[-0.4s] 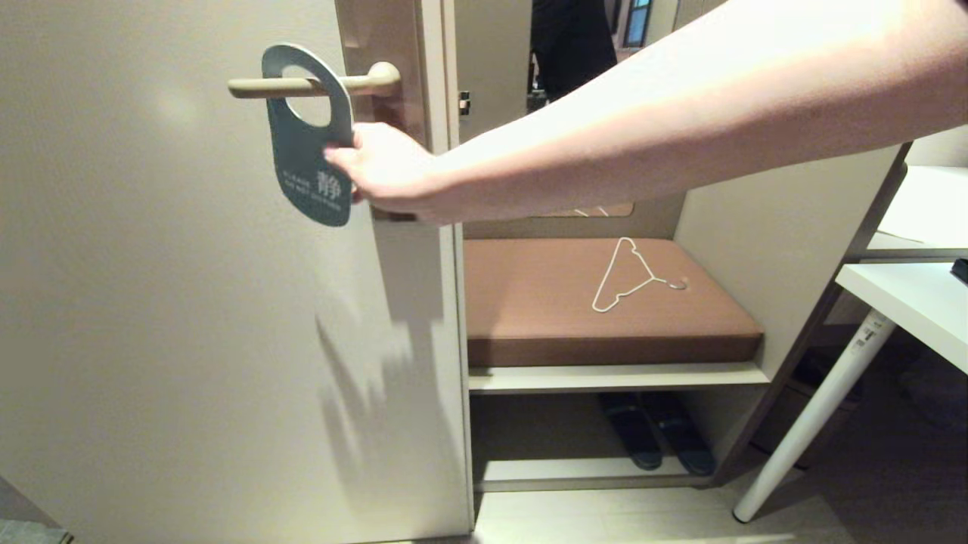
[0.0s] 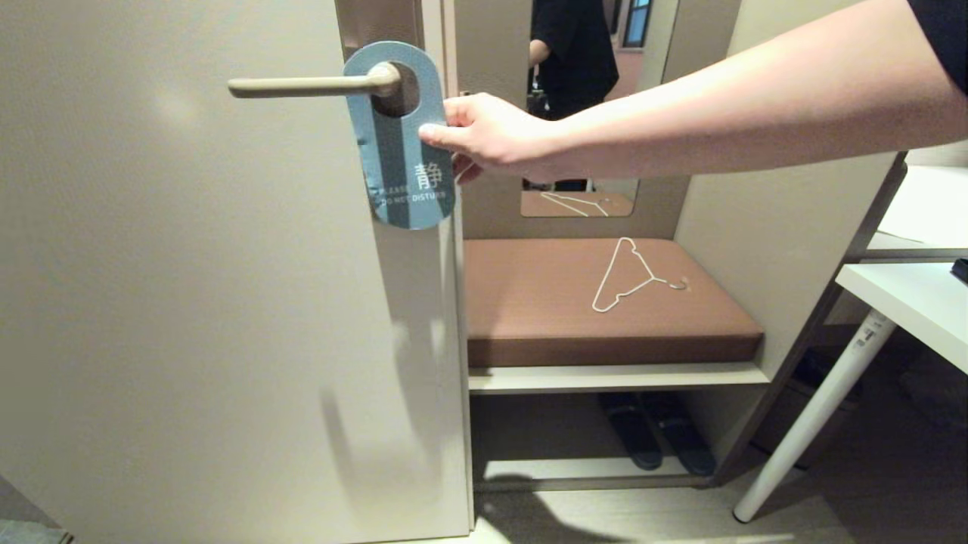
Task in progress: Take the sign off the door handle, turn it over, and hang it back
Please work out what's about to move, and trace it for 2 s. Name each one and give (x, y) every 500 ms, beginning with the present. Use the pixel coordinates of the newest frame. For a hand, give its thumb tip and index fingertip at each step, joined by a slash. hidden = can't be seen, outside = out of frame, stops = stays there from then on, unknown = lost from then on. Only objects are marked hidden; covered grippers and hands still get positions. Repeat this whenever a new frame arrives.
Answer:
human hand: (420, 133)/(434, 119) (425, 171)/(434, 155) outside outside outside

